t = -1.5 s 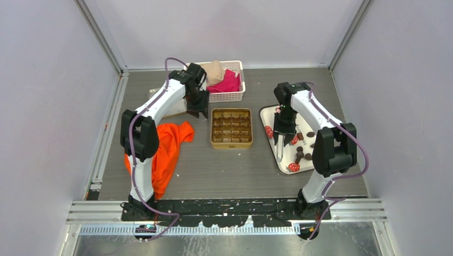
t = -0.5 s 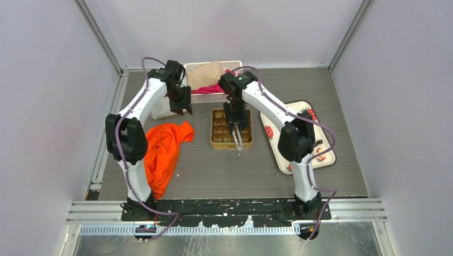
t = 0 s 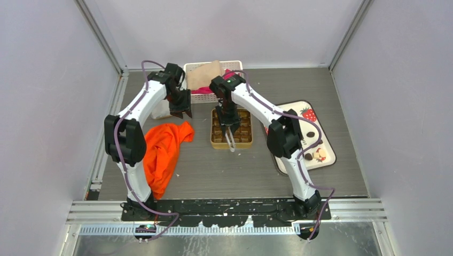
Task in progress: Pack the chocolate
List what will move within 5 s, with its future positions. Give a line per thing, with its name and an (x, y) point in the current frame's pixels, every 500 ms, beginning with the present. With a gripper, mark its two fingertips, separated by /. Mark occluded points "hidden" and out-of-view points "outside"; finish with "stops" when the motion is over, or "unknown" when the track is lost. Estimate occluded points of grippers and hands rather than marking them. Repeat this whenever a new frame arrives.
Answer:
metal tongs: (229, 133) (228, 134) (227, 134) (226, 134) (226, 134) (226, 131) (243, 136) (266, 145) (278, 146) stops
robot's right gripper: (225, 136)/(231, 135) (223, 137)/(229, 135) (223, 137)/(229, 136) (222, 137)/(229, 136) (222, 137)/(229, 136) (223, 135)/(227, 134) (246, 135)/(251, 134) (275, 154)/(280, 155) (274, 148)/(280, 149) stops

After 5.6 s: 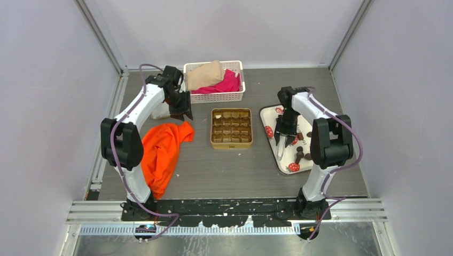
metal tongs: (282, 143) (280, 138) (280, 138) (273, 133) (254, 133) (227, 143) (227, 141) (228, 139) (227, 140) (227, 139) (226, 134)
robot's right gripper: (277, 145)/(285, 147) (276, 139)/(284, 141) (276, 140)/(284, 141) (277, 138)/(285, 139) (243, 131)/(251, 130) (224, 147)/(231, 144) (225, 145)/(232, 142) (224, 141)/(231, 139) (224, 143)/(231, 140) (224, 143)/(232, 140) (224, 136)/(228, 135)

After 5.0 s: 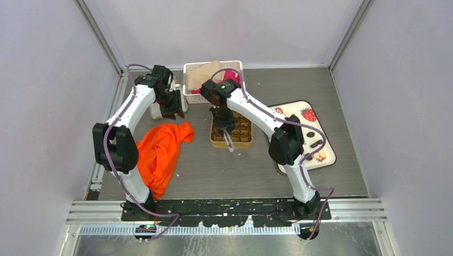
metal tongs: (226, 134) (261, 132) (276, 135) (276, 134) (276, 132) (279, 130) (279, 130) (263, 137) (240, 145) (229, 149) (228, 149)
robot's right gripper: (224, 135)/(229, 134) (273, 134)/(279, 135) (274, 138)/(281, 139) (272, 135)/(279, 136) (272, 135)/(279, 136) (276, 131)/(283, 132) (277, 132)/(284, 133) (263, 134)/(270, 134) (229, 149)/(236, 146) (227, 150)/(233, 148) (224, 150)/(231, 148)

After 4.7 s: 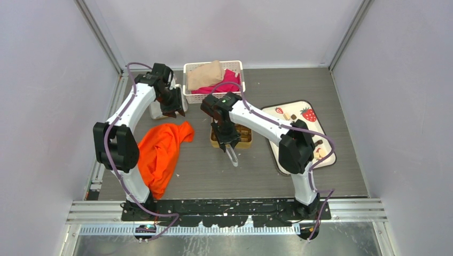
metal tongs: (229, 149) (228, 148) (228, 148) (252, 137) (278, 135) (285, 135) (287, 131) (286, 131) (284, 131) (283, 131) (246, 146)
robot's right gripper: (225, 150)/(232, 148) (224, 150)/(231, 148) (224, 151)/(231, 148) (231, 138)/(238, 137) (278, 142)/(285, 143) (282, 138)/(289, 139) (283, 134)/(292, 135) (283, 134)/(290, 134) (280, 133)/(287, 133) (280, 133)/(286, 134) (241, 146)/(248, 144)

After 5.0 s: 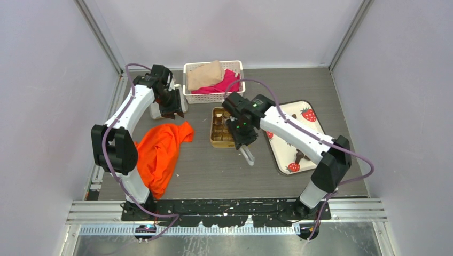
metal tongs: (243, 148) (233, 152) (233, 154) (234, 154) (253, 148) (287, 145) (289, 142) (287, 141) (289, 138) (290, 138) (288, 129)
robot's right gripper: (238, 147)/(245, 145) (228, 154)/(234, 151) (229, 156)/(235, 154) (229, 156)/(237, 153) (244, 132)/(249, 131) (285, 146)/(290, 148) (285, 145)/(292, 147) (282, 142)/(291, 146) (284, 139)/(294, 142) (285, 141)/(292, 143) (285, 130)/(292, 131)

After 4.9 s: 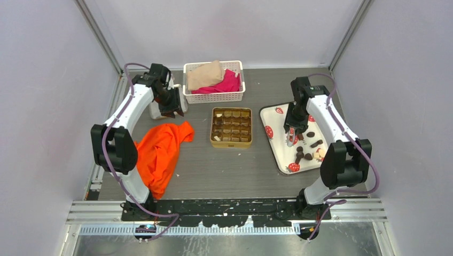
metal tongs: (292, 130) (254, 122) (239, 125) (236, 127) (236, 127) (236, 127) (261, 119) (286, 129) (293, 134) stops
robot's right gripper: (287, 132)/(294, 134) (249, 123)/(257, 122) (234, 128)/(241, 127) (232, 130)/(239, 128) (232, 130)/(239, 128) (232, 129)/(238, 128) (257, 118)/(262, 118) (288, 136)/(295, 137) (290, 136)/(298, 138) stops

